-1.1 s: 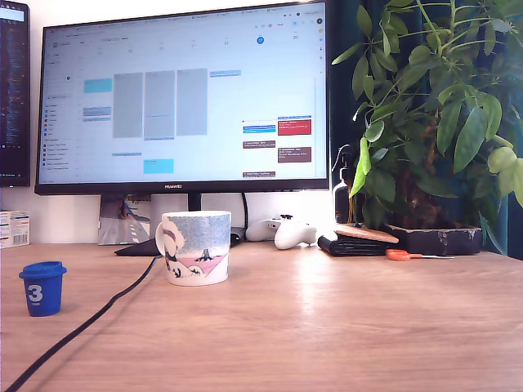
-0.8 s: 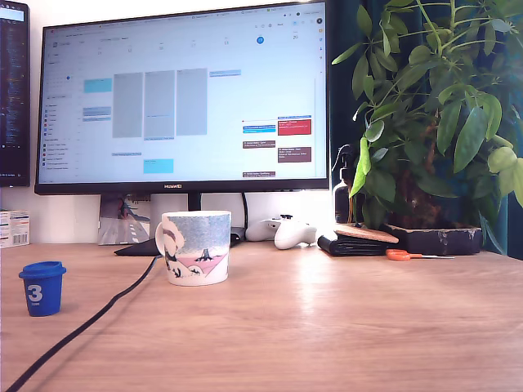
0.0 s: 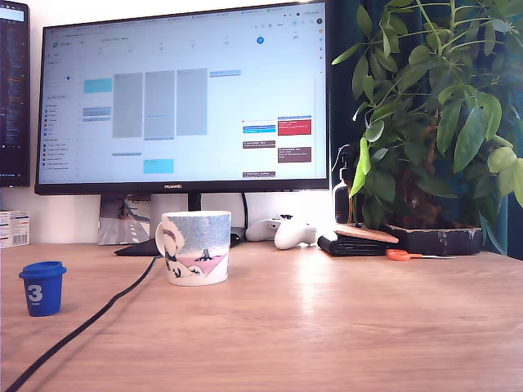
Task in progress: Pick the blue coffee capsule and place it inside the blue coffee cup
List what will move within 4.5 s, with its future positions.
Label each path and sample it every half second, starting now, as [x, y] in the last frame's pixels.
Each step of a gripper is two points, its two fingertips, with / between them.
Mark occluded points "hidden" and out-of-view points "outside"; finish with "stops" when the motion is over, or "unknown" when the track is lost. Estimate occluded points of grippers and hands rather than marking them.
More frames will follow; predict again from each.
blue coffee capsule: [43, 288] [43, 288] [43, 288] [42, 287] [60, 267] [107, 220] [154, 172] [183, 162] [193, 171] hidden
gripper: outside outside/[40, 251] [2, 295]/[59, 286] [37, 296]/[72, 293] [68, 287]/[87, 285] [124, 181]/[140, 178] [170, 153]/[186, 150] [209, 170]/[223, 167] [209, 187]/[229, 182] [205, 162]/[220, 157]

